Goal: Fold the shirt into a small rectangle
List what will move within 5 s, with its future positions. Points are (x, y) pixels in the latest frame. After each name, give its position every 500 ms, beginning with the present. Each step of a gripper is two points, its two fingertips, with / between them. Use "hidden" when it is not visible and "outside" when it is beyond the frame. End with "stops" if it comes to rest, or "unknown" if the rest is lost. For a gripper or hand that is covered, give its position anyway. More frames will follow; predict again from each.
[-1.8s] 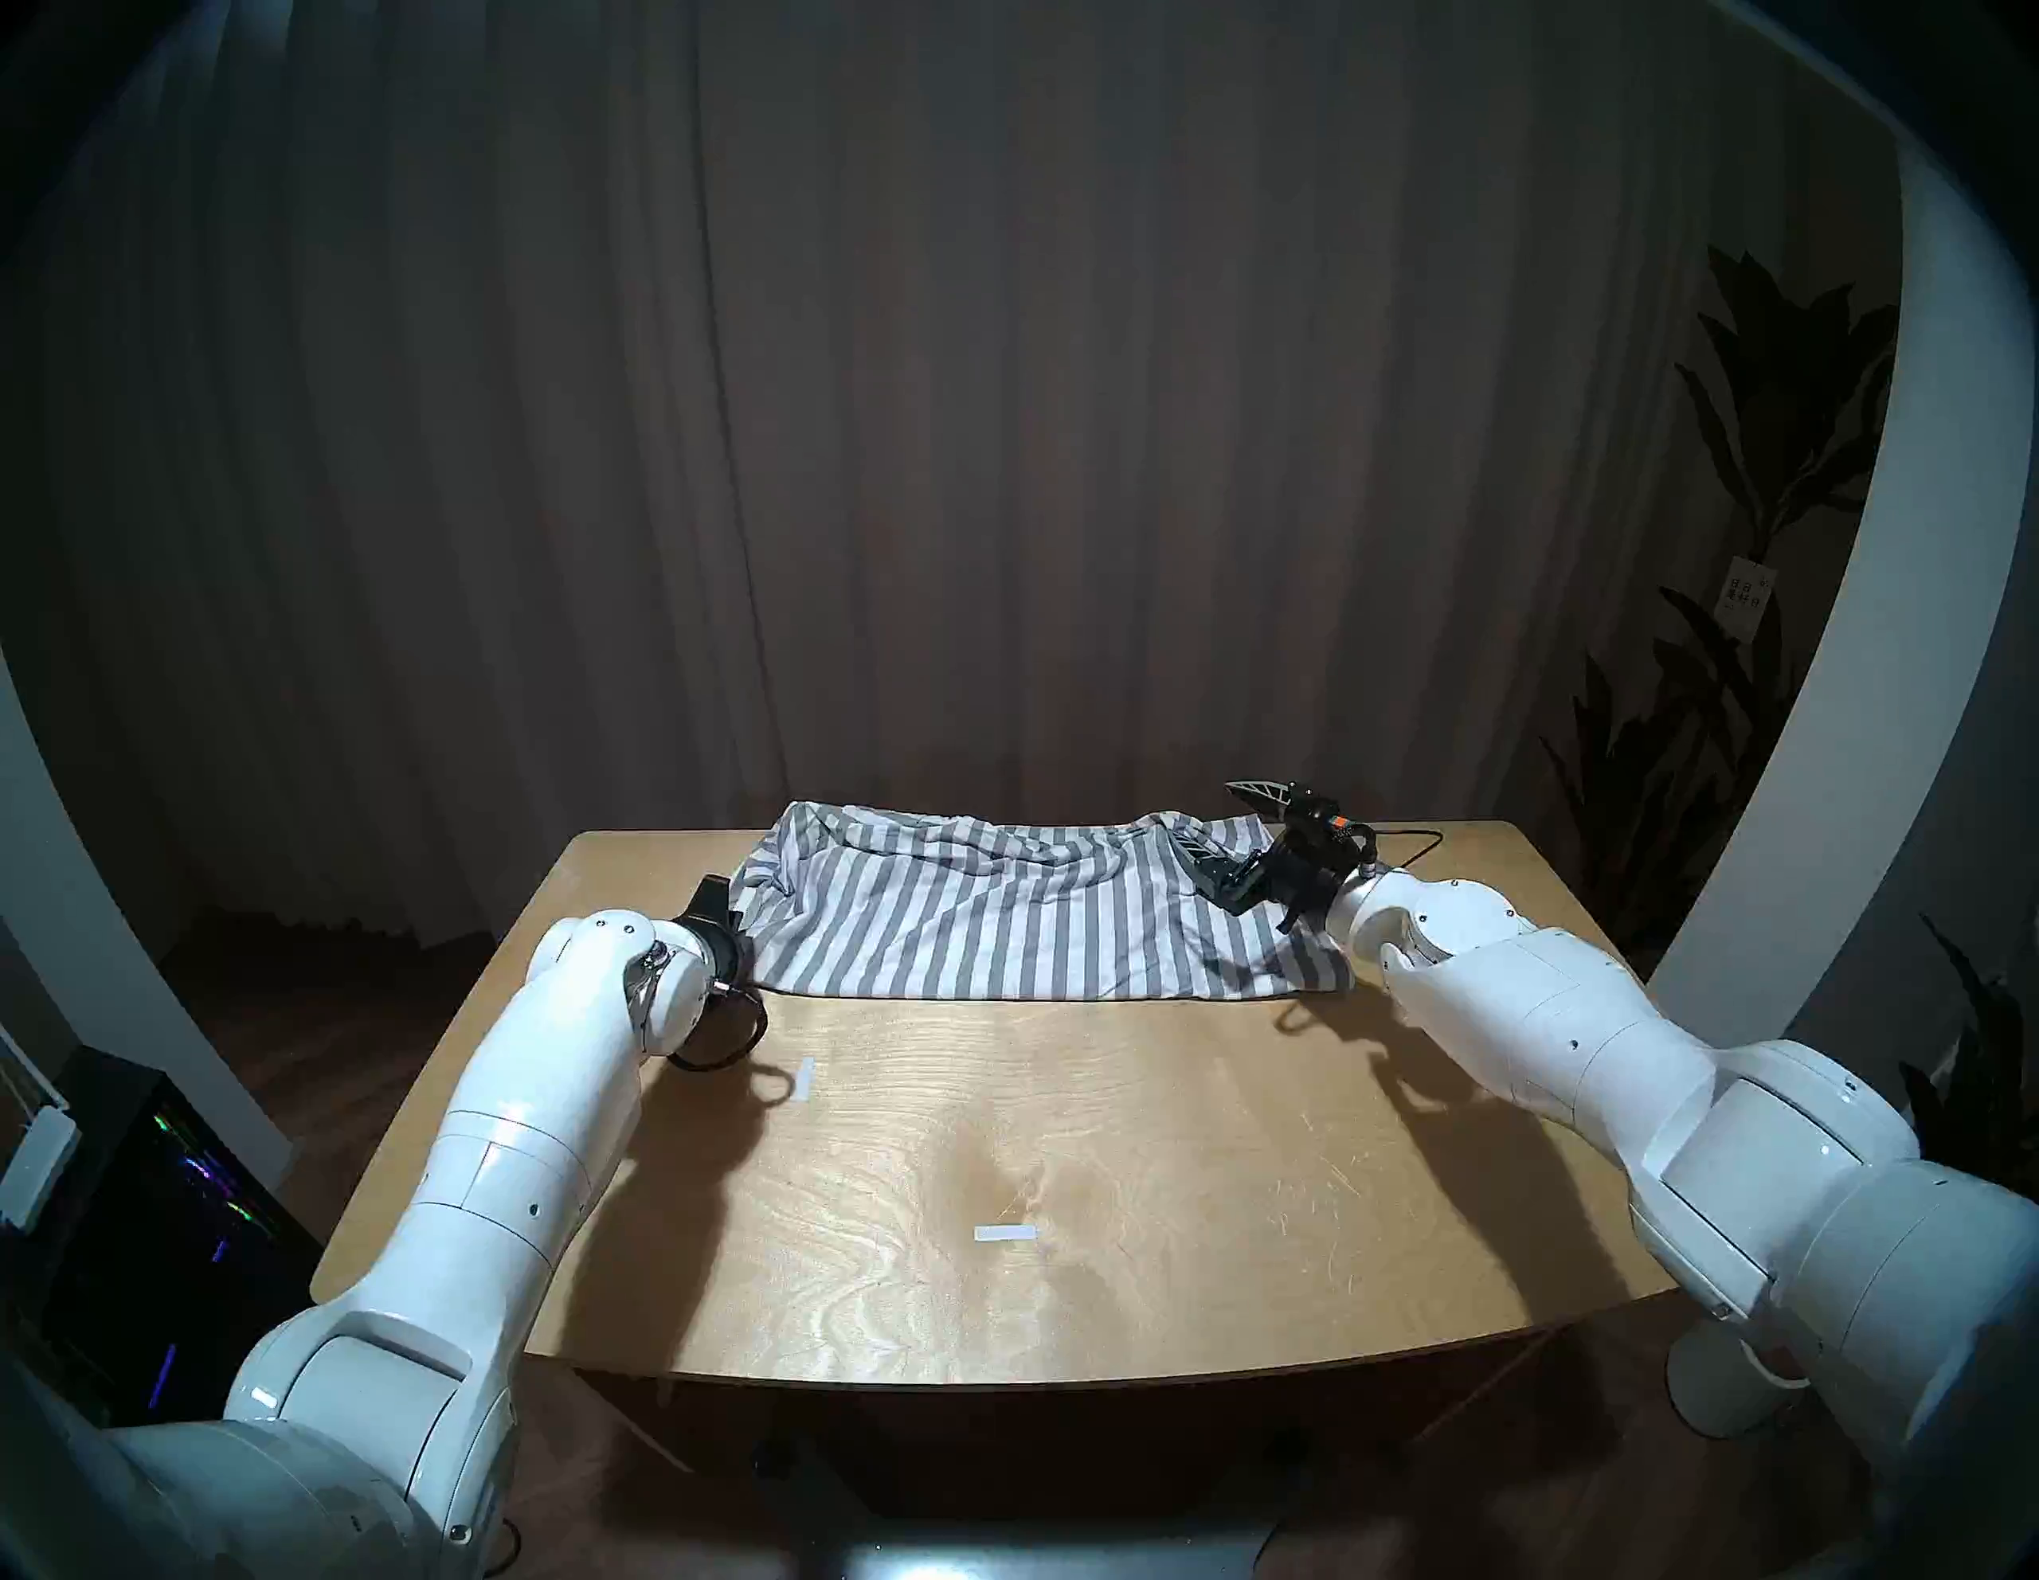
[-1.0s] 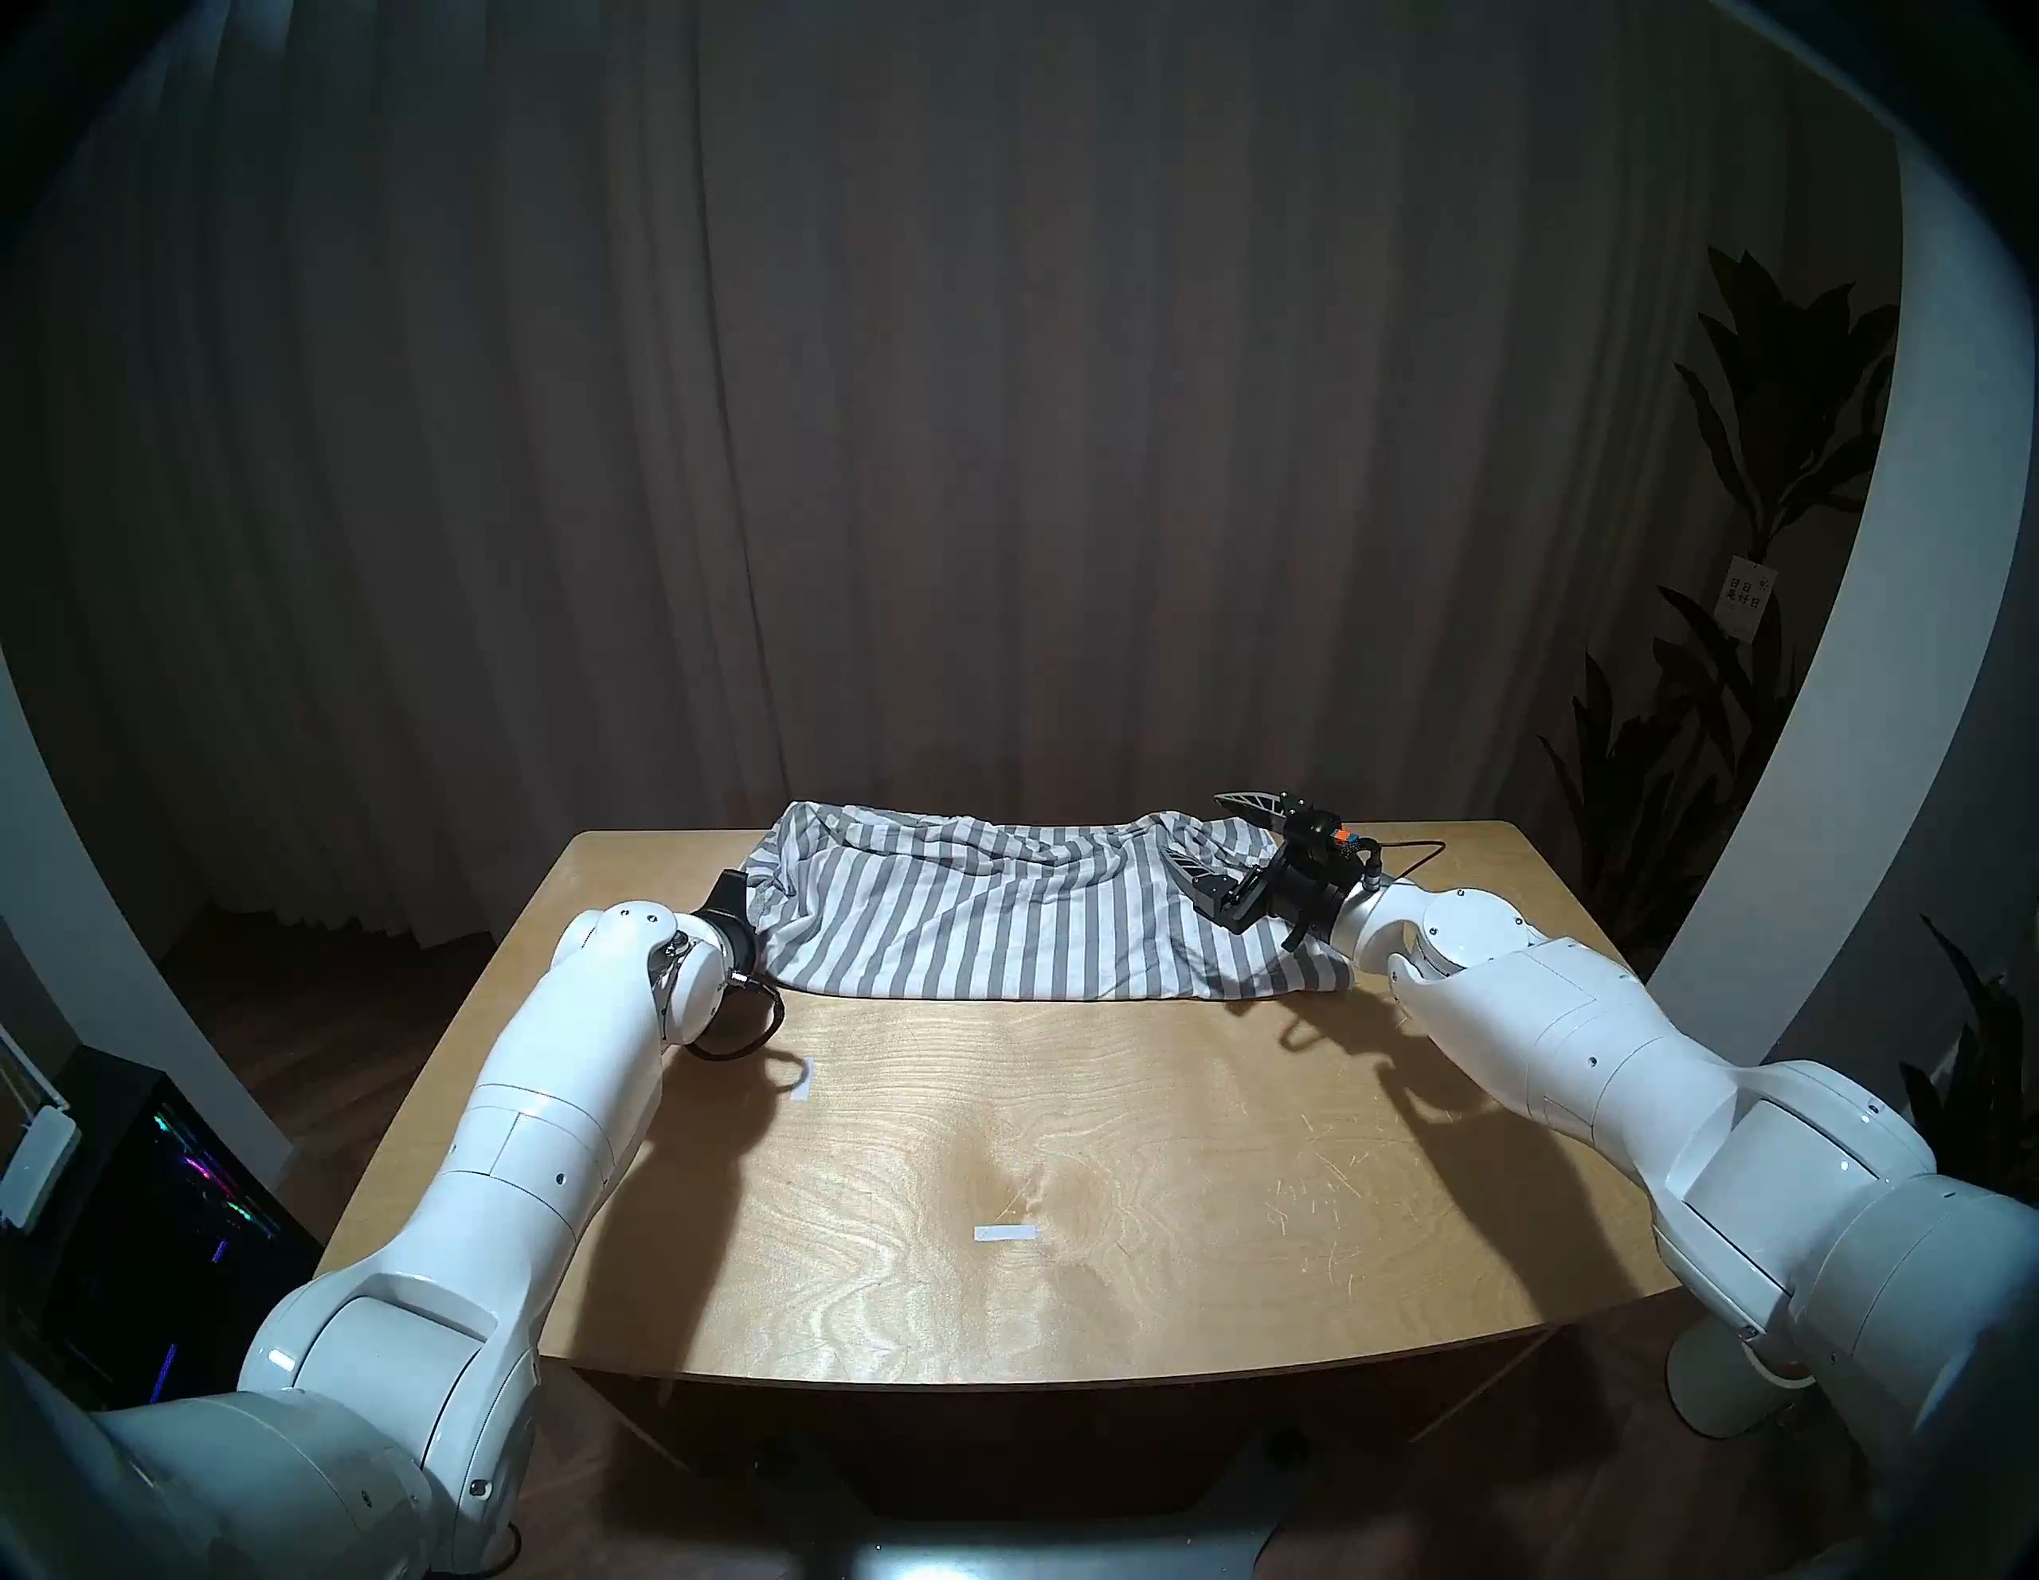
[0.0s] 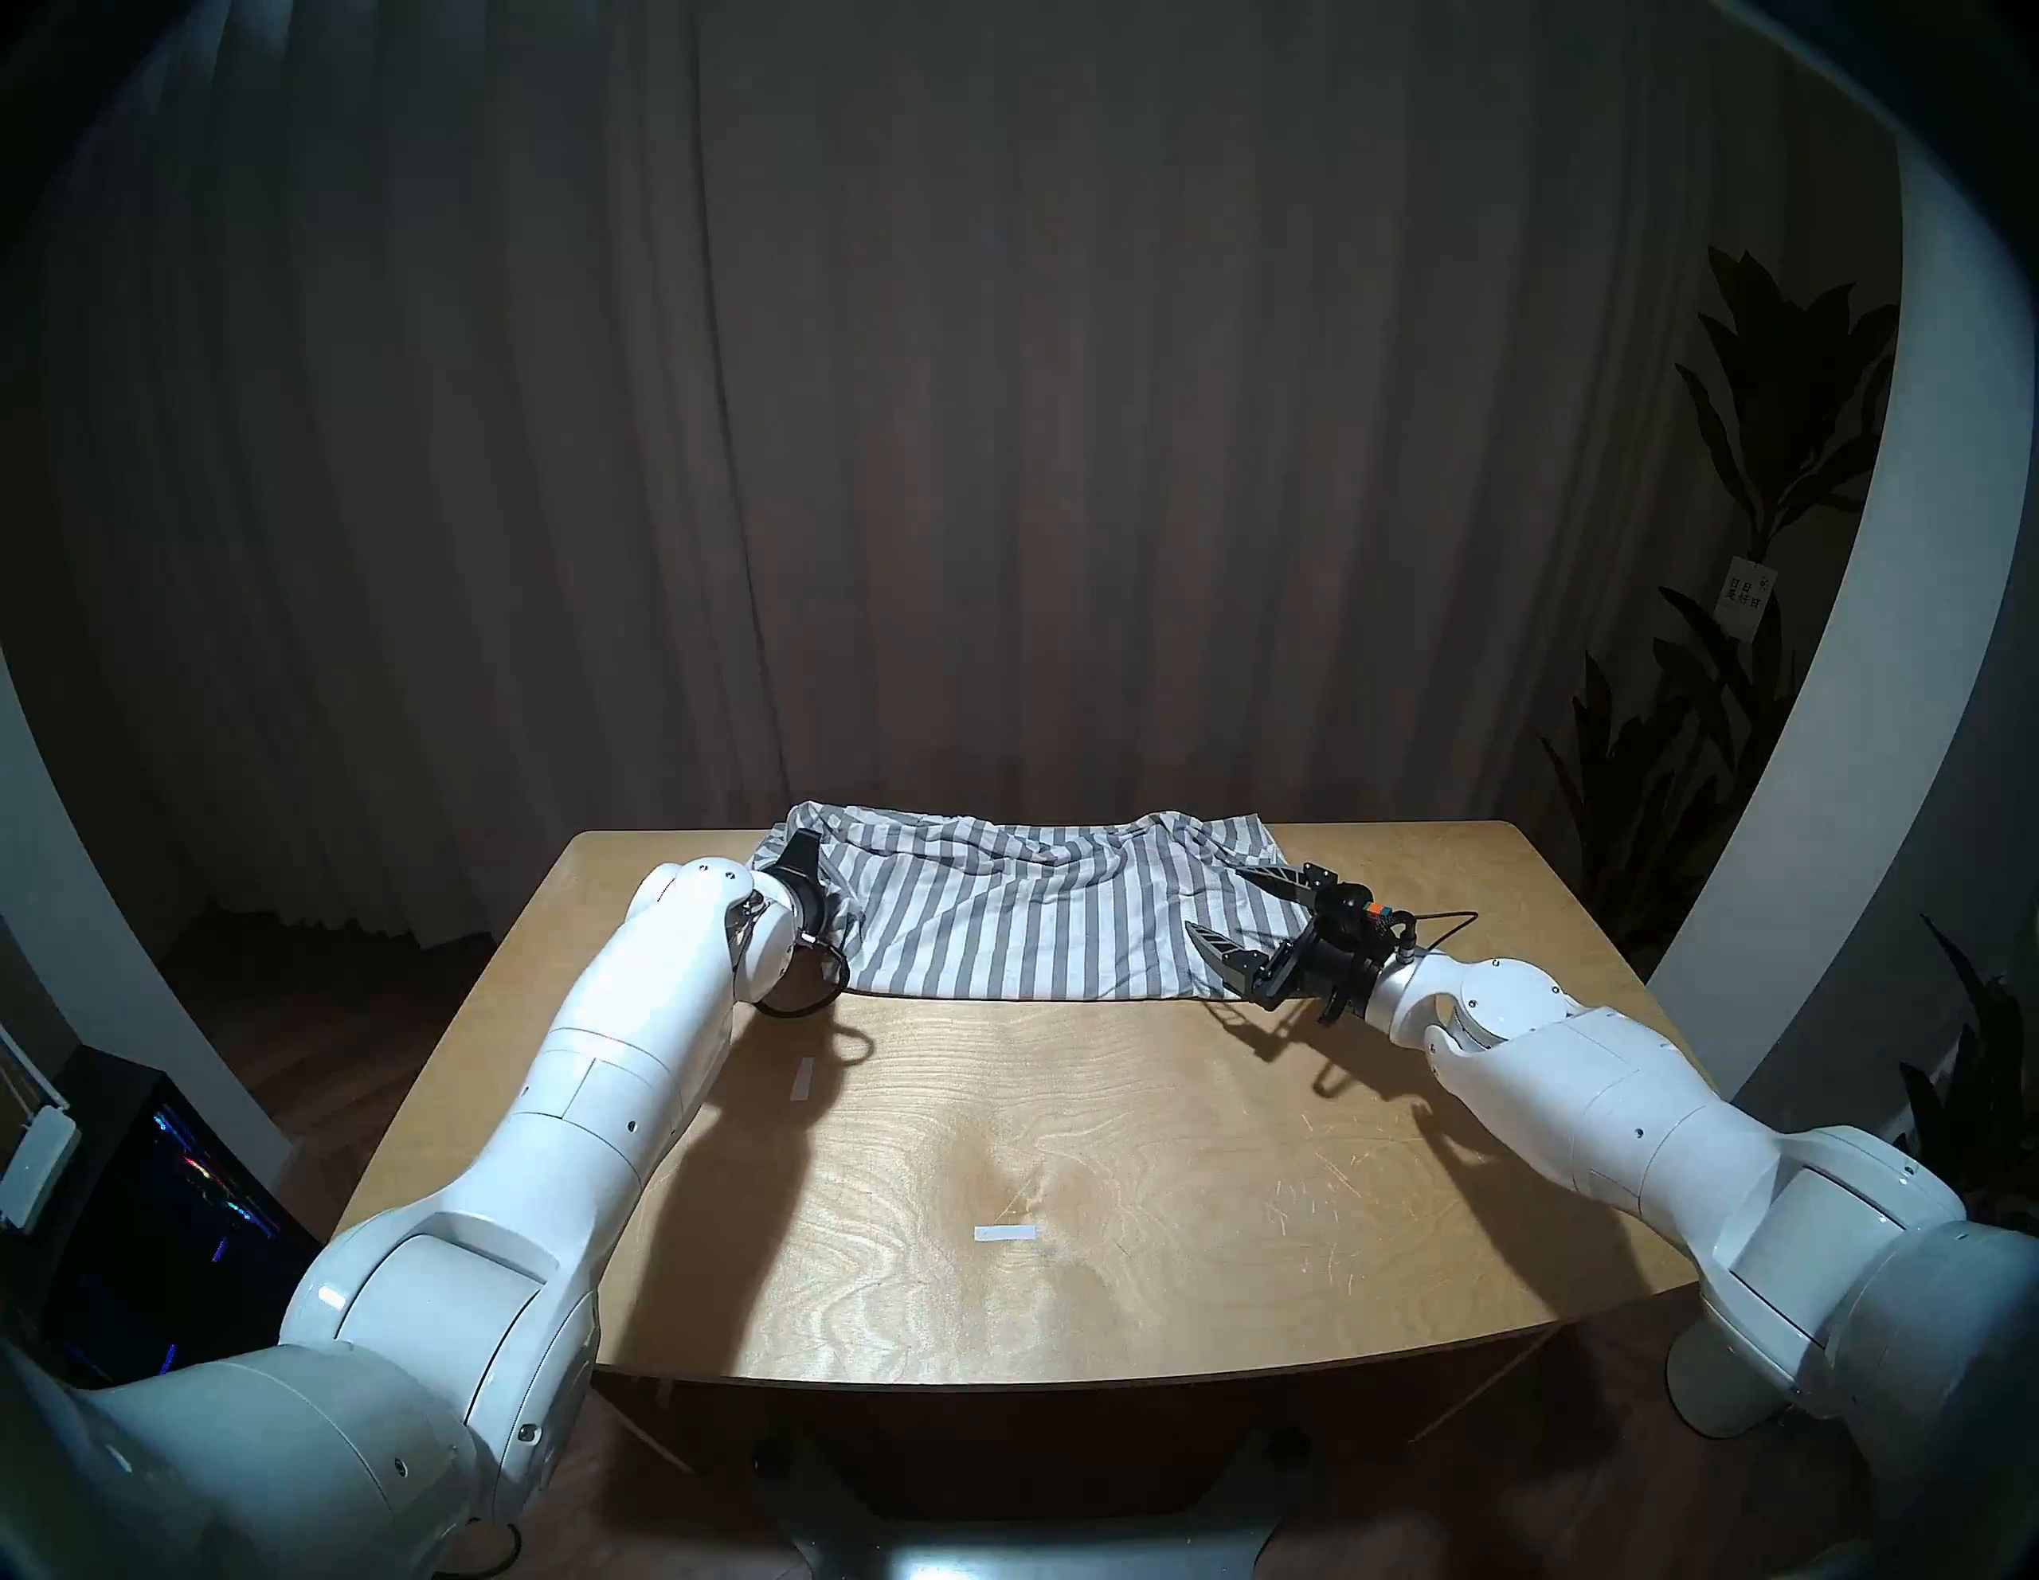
gray and white striped shirt: (1045, 908) (1054, 906) (1064, 904) (1078, 898) (1095, 893) (1120, 892) (1144, 899) (1162, 909) (1177, 918) stops
robot's left gripper: (818, 899)/(818, 897) (814, 852)/(815, 850) (856, 826)/(857, 824) (922, 806)/(923, 804) (981, 790)/(982, 788) (1070, 801)/(1071, 799) (1169, 837)/(1171, 835) (1261, 850)/(1263, 848) (1260, 882)/(1265, 879) (1253, 936)/(1273, 923) (1291, 944)/(1367, 904)
robot's right gripper: (1233, 870)/(1185, 921) (1257, 908)/(1209, 958) (1271, 928)/(1223, 978) (1283, 946)/(1235, 997) (1292, 959)/(1243, 1011) (1305, 968)/(1254, 1021) (1321, 985)/(1270, 1038) (1349, 1011)/(1297, 1063) (1385, 1013)/(1330, 1061) (1415, 979)/(1356, 1021) (1434, 957)/(1371, 986)

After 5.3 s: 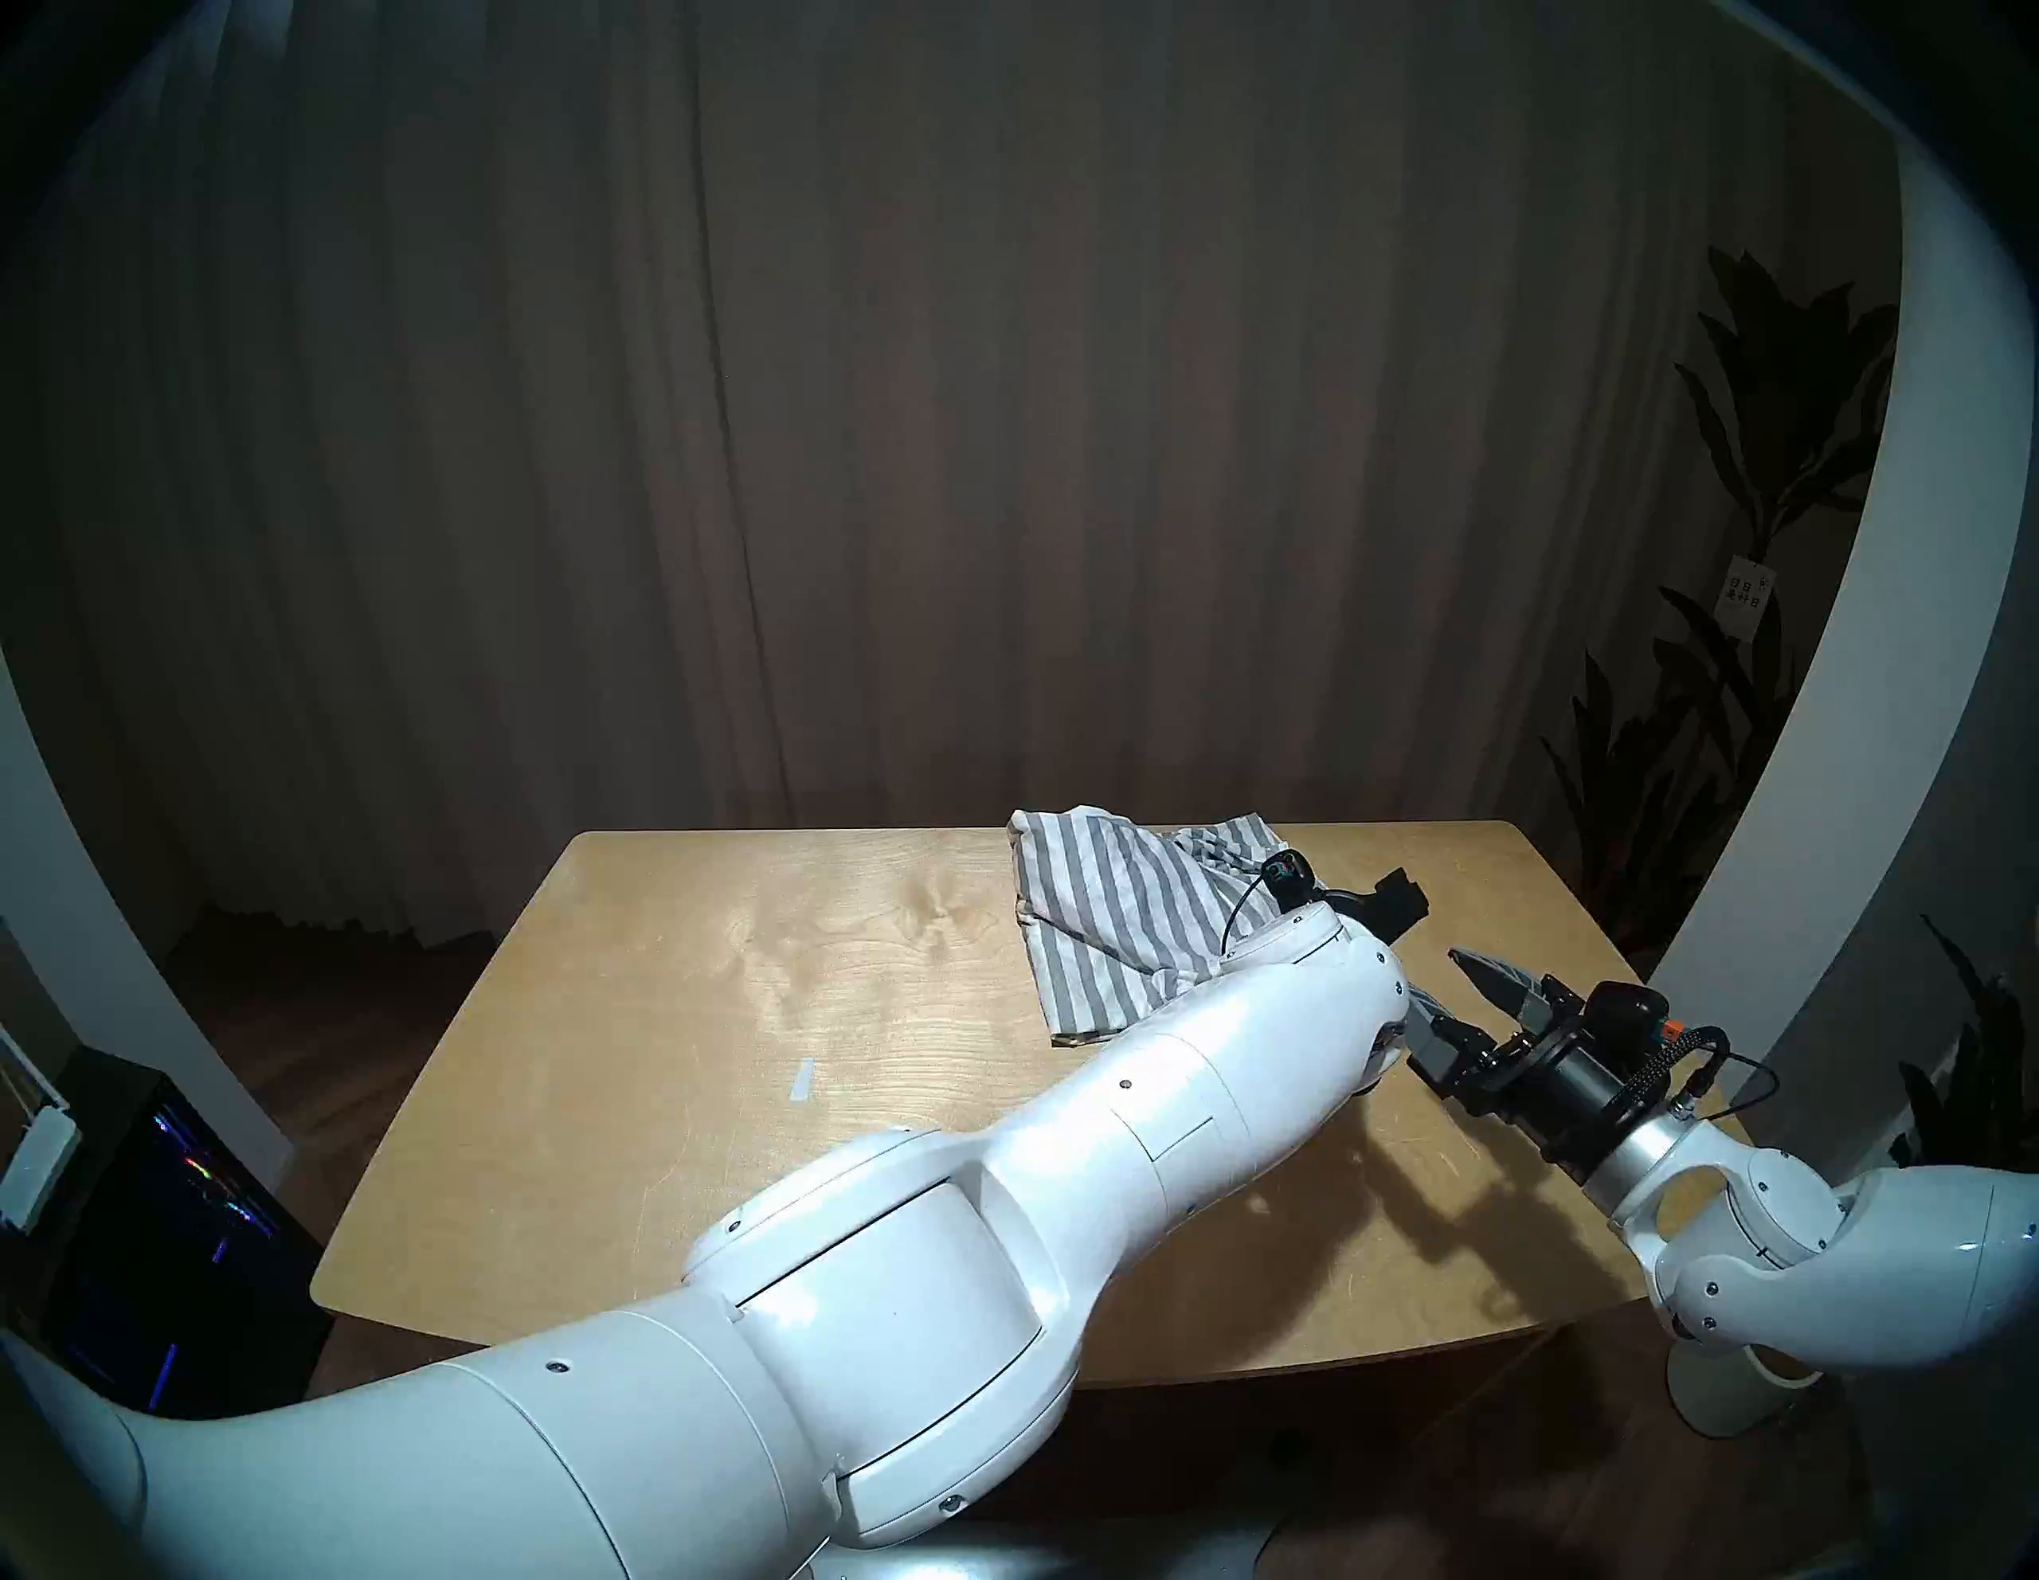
robot's left gripper: (1316, 936)/(1394, 896) (1218, 822)/(1285, 774) (1041, 715)/(1096, 659) (898, 729)/(947, 673) (818, 764)/(868, 712) (801, 775)/(852, 725) (776, 816)/(828, 769) (760, 831)/(812, 784) (753, 833)/(803, 784) (761, 835)/(807, 784) (772, 853)/(815, 800)
robot's right gripper: (1444, 952)/(1378, 970) (1481, 910)/(1411, 907) (1521, 845)/(1448, 826) (1533, 813)/(1457, 788) (1503, 810)/(1428, 784) (1469, 823)/(1396, 797) (1432, 850)/(1361, 823) (1388, 853)/(1319, 827) (1354, 839)/(1285, 814) (1322, 828)/(1253, 806) (1227, 845)/(1156, 836)

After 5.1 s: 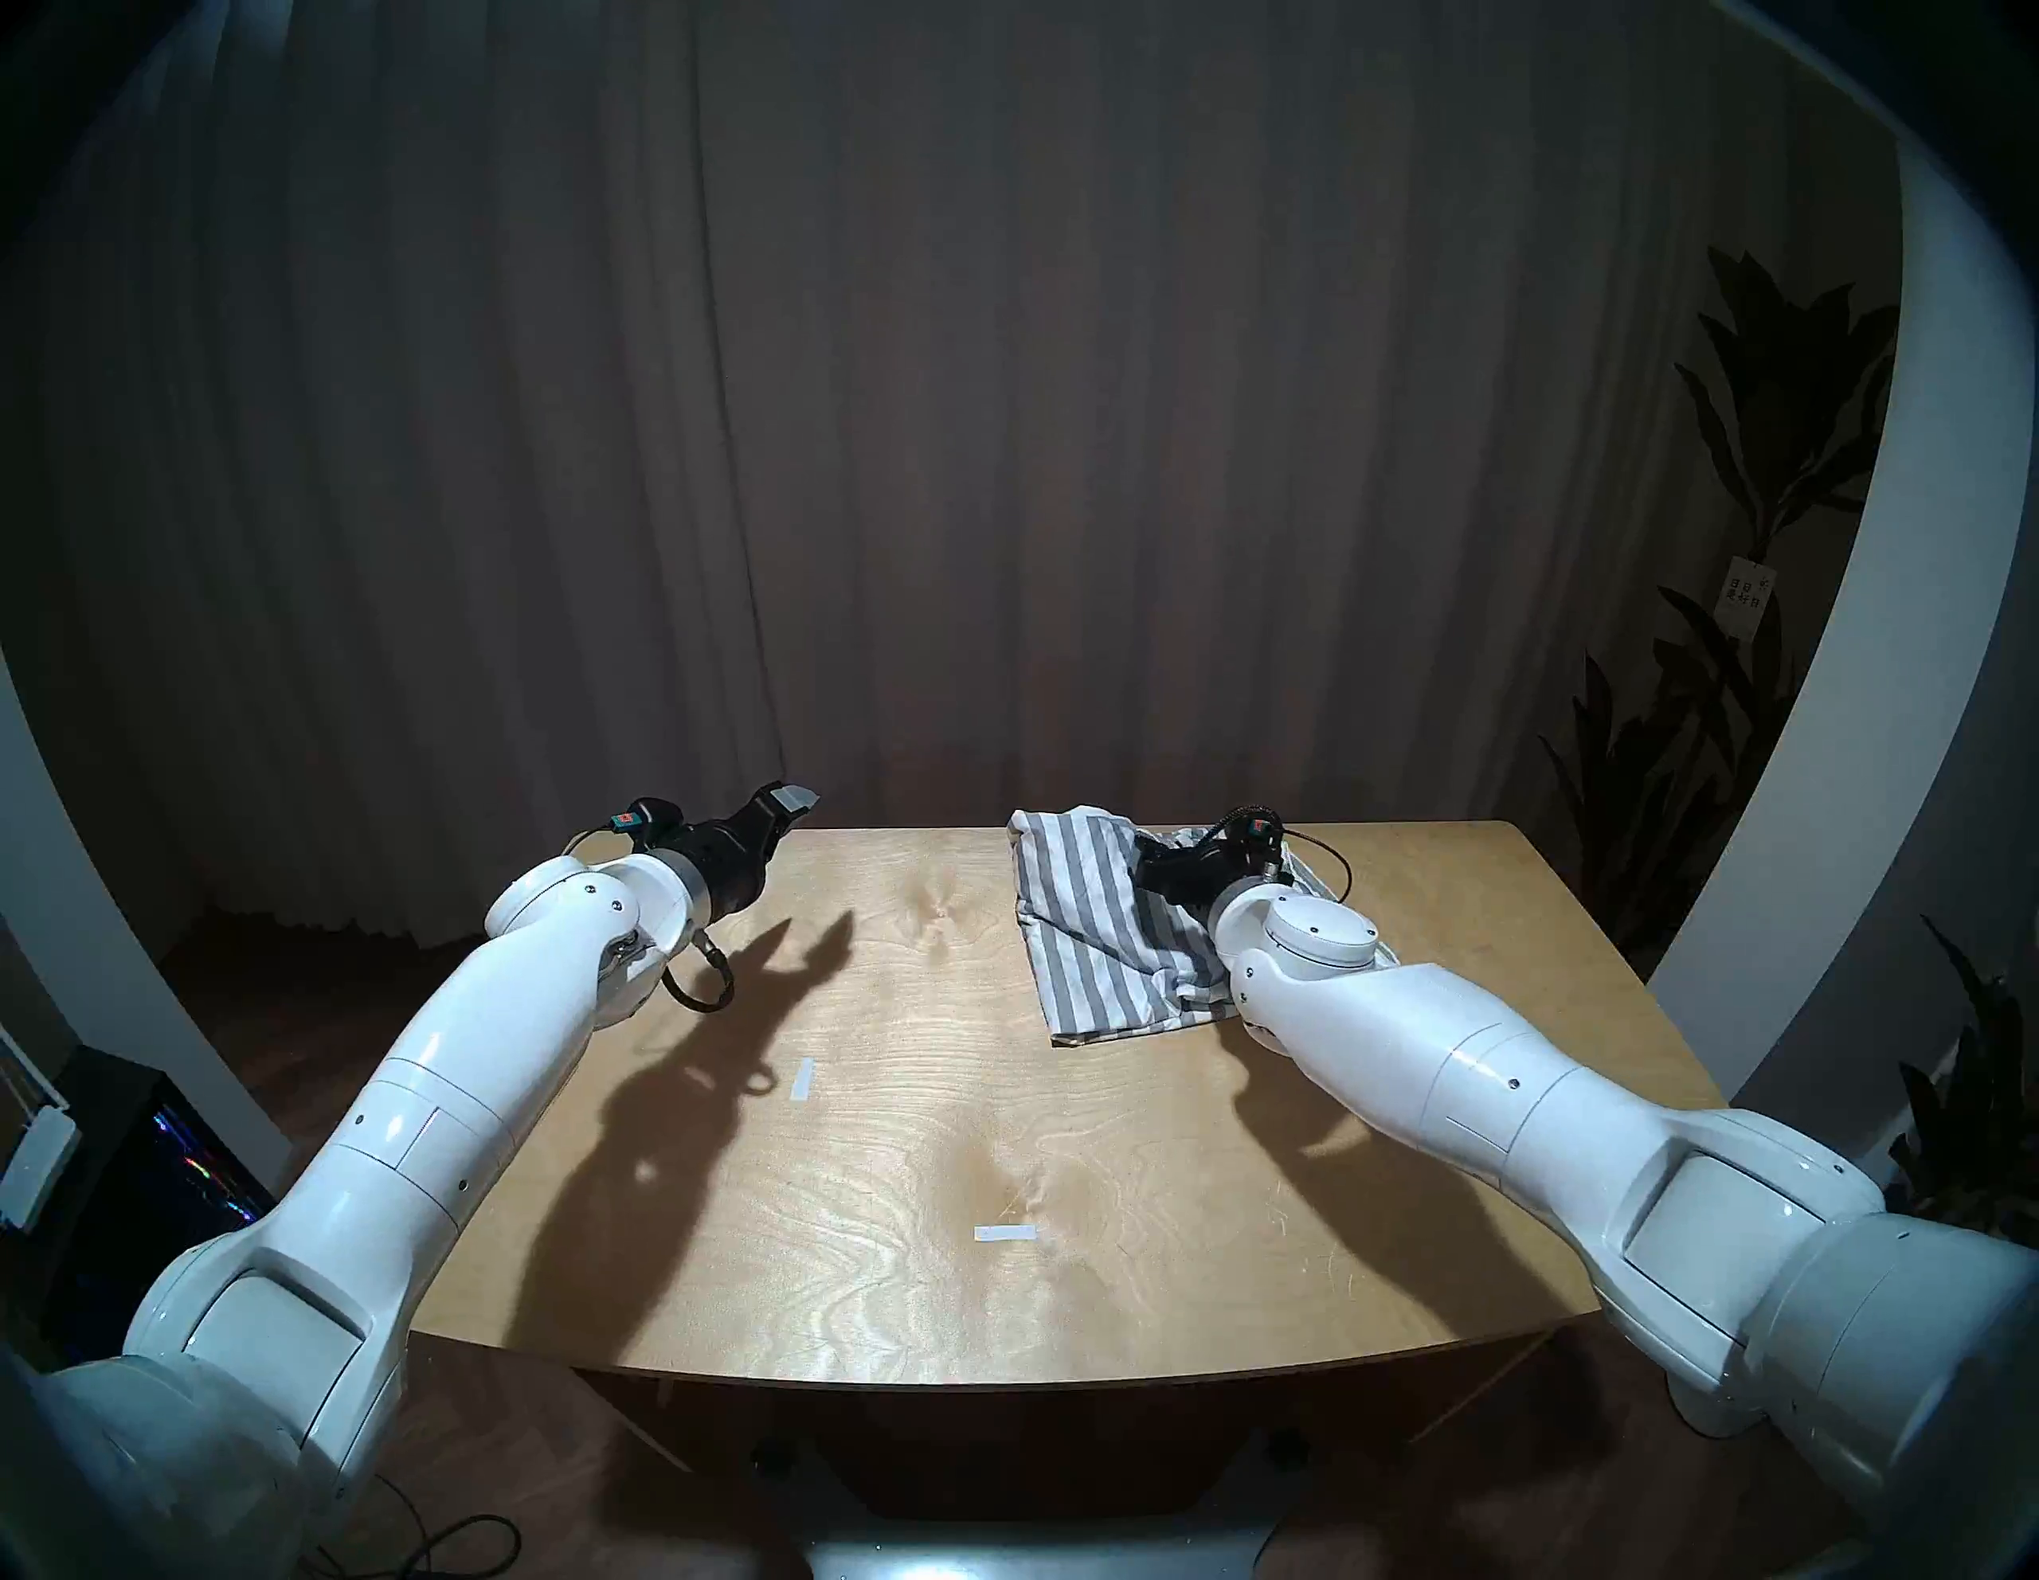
robot's left gripper: (772, 855)/(814, 802) (751, 865)/(790, 808) (730, 885)/(769, 823) (710, 898)/(748, 834) (685, 940)/(723, 874) (676, 935)/(712, 868) (679, 932)/(714, 865) (686, 917)/(720, 849) (713, 875)/(745, 807) (805, 845)/(836, 778) (826, 836)/(855, 768)
robot's right gripper: (1210, 839)/(1139, 832) (1169, 832)/(1098, 831) (1156, 842)/(1086, 845) (1137, 821)/(1066, 825) (1120, 835)/(1048, 839) (1136, 838)/(1063, 843) (1190, 817)/(1117, 822) (1164, 790)/(1091, 787) (1239, 712)/(1169, 696) (1344, 753)/(1278, 725) (1340, 744)/(1276, 712)

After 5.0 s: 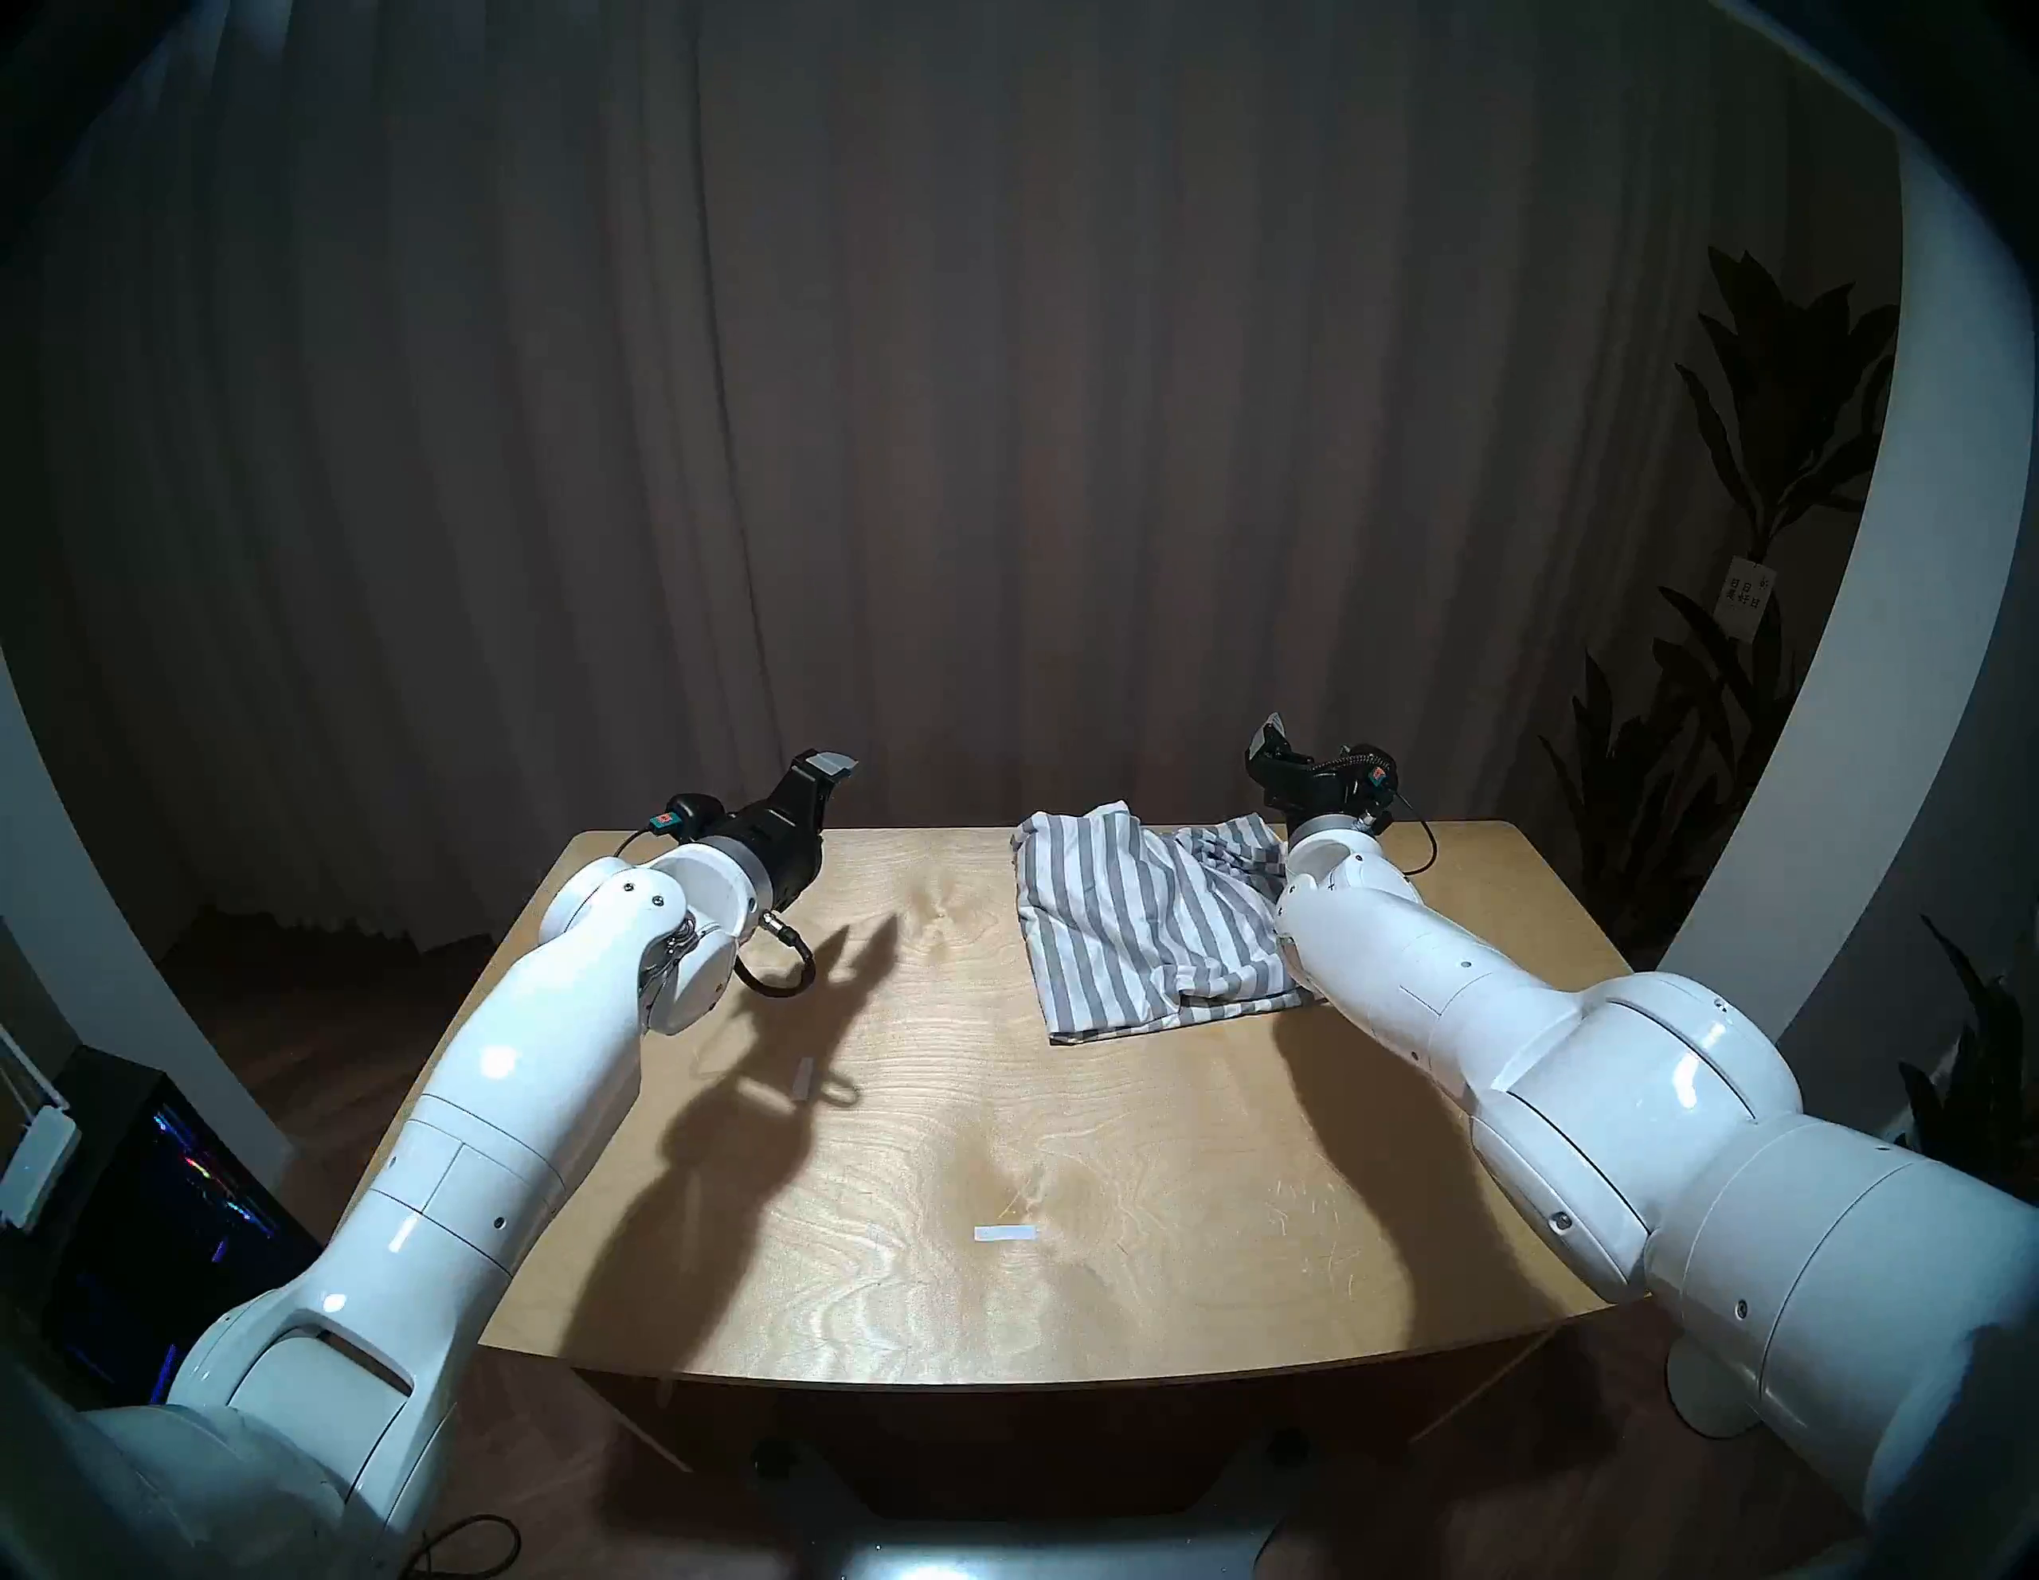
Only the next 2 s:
robot's right gripper: (1340, 744)/(1276, 712) (1348, 746)/(1286, 716) (1319, 749)/(1254, 726) (1306, 749)/(1240, 730) (1308, 757)/(1242, 738)

